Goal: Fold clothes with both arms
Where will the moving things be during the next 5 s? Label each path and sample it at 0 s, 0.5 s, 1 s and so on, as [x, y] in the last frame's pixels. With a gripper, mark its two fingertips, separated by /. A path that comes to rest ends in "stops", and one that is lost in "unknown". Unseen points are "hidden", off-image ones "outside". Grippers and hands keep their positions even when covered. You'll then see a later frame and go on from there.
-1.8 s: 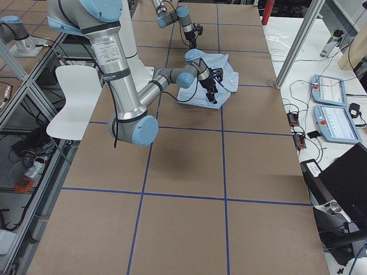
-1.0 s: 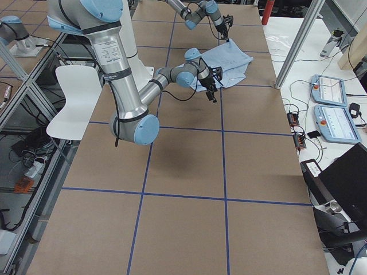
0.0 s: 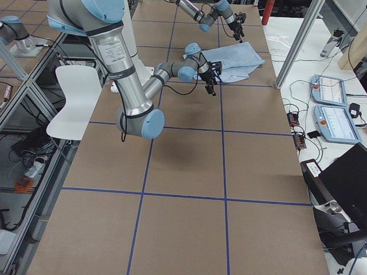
light blue shirt: [227, 62] [227, 62] [227, 62] [227, 62] [227, 62] [225, 65] [224, 68] [222, 70] [220, 75] [218, 81] [216, 85]
robot's left gripper: [243, 38]/[242, 43] [238, 36]/[235, 42] stops
robot's right gripper: [216, 85]/[215, 96] [219, 74]/[215, 83] [222, 71]/[219, 78] [225, 73]/[223, 78] [226, 76]/[223, 82] [226, 78]/[224, 83] [225, 78]/[225, 78] [219, 81]/[219, 82] [211, 92]/[211, 93] [208, 101]/[208, 102] [209, 95]/[207, 101]

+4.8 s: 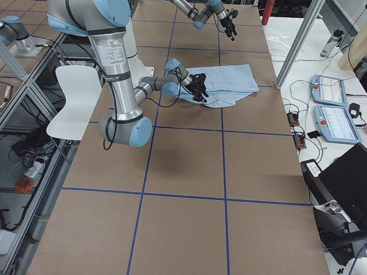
robot's left gripper: [236, 36]/[233, 41] [236, 36]/[233, 41] [236, 36]/[233, 42] [236, 37]/[233, 42] [236, 37]/[233, 42] [236, 37]/[233, 42] [236, 37]/[233, 42] [235, 37]/[233, 42] [235, 37]/[233, 42] [233, 37]/[230, 42] [223, 38]/[220, 41]
robot's right gripper: [208, 98]/[207, 102] [211, 85]/[209, 95] [209, 77]/[209, 84] [209, 76]/[211, 81] [205, 77]/[207, 80] [203, 81]/[205, 83] [204, 84]/[206, 86] [211, 98]/[214, 98] [213, 110]/[218, 112] [213, 97]/[217, 103] [207, 82]/[209, 91]

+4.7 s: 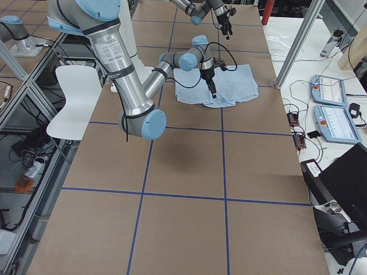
robot's left gripper: [231, 36]/[228, 41] [214, 43]/[212, 46] [196, 56]/[195, 59] [183, 63]/[183, 67] [180, 66]/[179, 70] [178, 69]/[177, 71] stops
robot's right gripper: [211, 91]/[215, 98] [206, 79]/[207, 90] [205, 82]/[202, 95] [203, 85]/[201, 97] stops

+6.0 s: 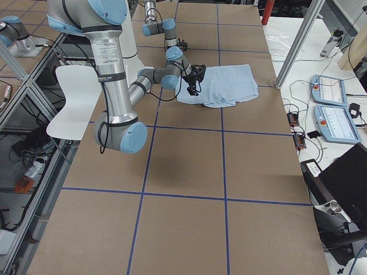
light blue shirt: [216, 85] [216, 85] [216, 85] [216, 85] [216, 85] [217, 85] [213, 84] [199, 83] stops
robot's left gripper: [177, 72]/[177, 72] [177, 72]/[177, 72] [177, 72]/[177, 72] [177, 72]/[177, 72] [177, 72]/[177, 72] [177, 72]/[177, 72] [176, 68]/[176, 68] [170, 52]/[170, 52] [168, 41]/[168, 41] [186, 45]/[186, 45] [208, 57]/[208, 57]
robot's right gripper: [200, 83]/[197, 95] [194, 83]/[187, 95] [184, 86]/[176, 96] [182, 88]/[174, 97] [183, 89]/[177, 96] [181, 92]/[180, 93] [181, 85]/[180, 85] [170, 70]/[169, 70] [168, 61]/[168, 61] [184, 64]/[184, 64] [204, 73]/[203, 73]

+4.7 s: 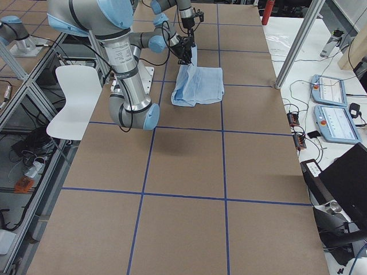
light blue shirt: [197, 84] [201, 84] [204, 84] stops
robot's left gripper: [194, 48]/[194, 48] [214, 61]/[214, 61] [222, 67]/[222, 67] [224, 69]/[224, 69] [222, 63]/[222, 67] [217, 63]/[216, 70] [222, 71]/[222, 79] [232, 65]/[232, 73] [234, 58]/[233, 66] [226, 50]/[224, 56] [225, 48]/[223, 55]
robot's right gripper: [192, 67]/[192, 67] [209, 75]/[209, 75] [220, 82]/[220, 82] [221, 85]/[221, 85] [223, 79]/[220, 85] [221, 76]/[218, 86] [220, 76]/[218, 87] [220, 78]/[218, 88] [217, 78]/[215, 89] [205, 82]/[202, 92] [196, 86]/[192, 96]

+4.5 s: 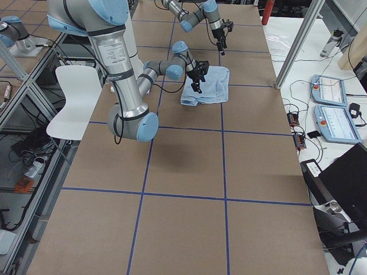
robot's left gripper: [226, 49]/[223, 56] [225, 48]/[223, 55] [225, 48]/[223, 54] [225, 48]/[222, 54] [225, 48]/[222, 54] [224, 48]/[222, 55] [222, 47]/[220, 53] [215, 38]/[211, 44] [213, 21]/[208, 27] [211, 4]/[208, 10] outside
robot's right gripper: [204, 82]/[201, 93] [195, 86]/[191, 96] [191, 88]/[187, 98] [188, 92]/[184, 101] [187, 91]/[183, 101] [191, 86]/[188, 96] [202, 88]/[201, 98] [212, 115]/[216, 127] [199, 144]/[203, 160] [180, 170]/[181, 190] [175, 180]/[175, 201]

